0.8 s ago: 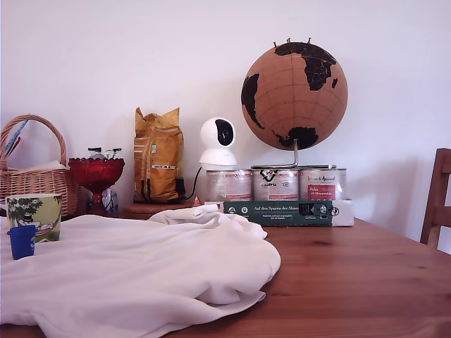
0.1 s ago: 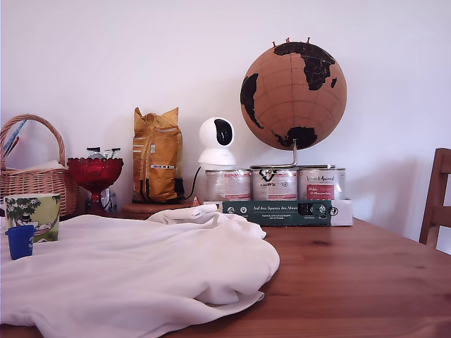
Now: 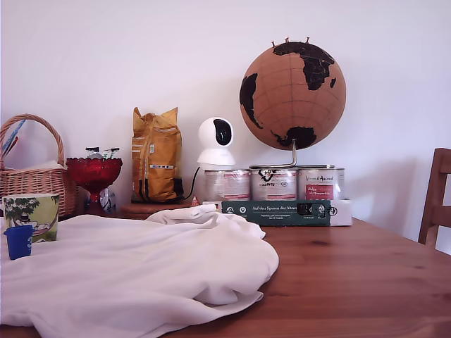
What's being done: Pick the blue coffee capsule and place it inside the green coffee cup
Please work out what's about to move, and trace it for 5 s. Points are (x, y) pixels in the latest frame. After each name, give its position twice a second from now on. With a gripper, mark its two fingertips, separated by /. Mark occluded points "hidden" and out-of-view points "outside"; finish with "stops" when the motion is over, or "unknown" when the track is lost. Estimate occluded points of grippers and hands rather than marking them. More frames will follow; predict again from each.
blue coffee capsule: (19, 242) (20, 242) (20, 242) (20, 242) (20, 242) (27, 238) (43, 230) (50, 214) (37, 184) (30, 165) hidden
gripper: outside outside outside/(17, 171) outside/(38, 186) outside/(46, 232) (9, 239)/(46, 233) (30, 234)/(49, 230) (73, 181)/(88, 173) (51, 157)/(66, 152) (23, 161)/(40, 159) (17, 162)/(46, 159)

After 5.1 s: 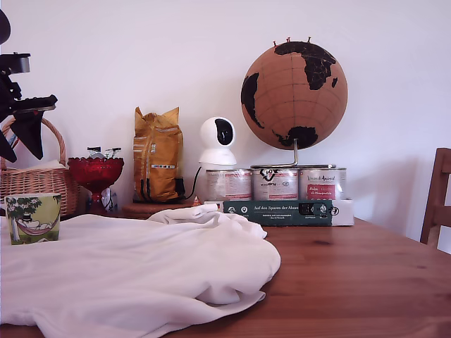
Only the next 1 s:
gripper: (19, 162)/(43, 159) (30, 162)/(33, 162) (38, 63)/(38, 63)

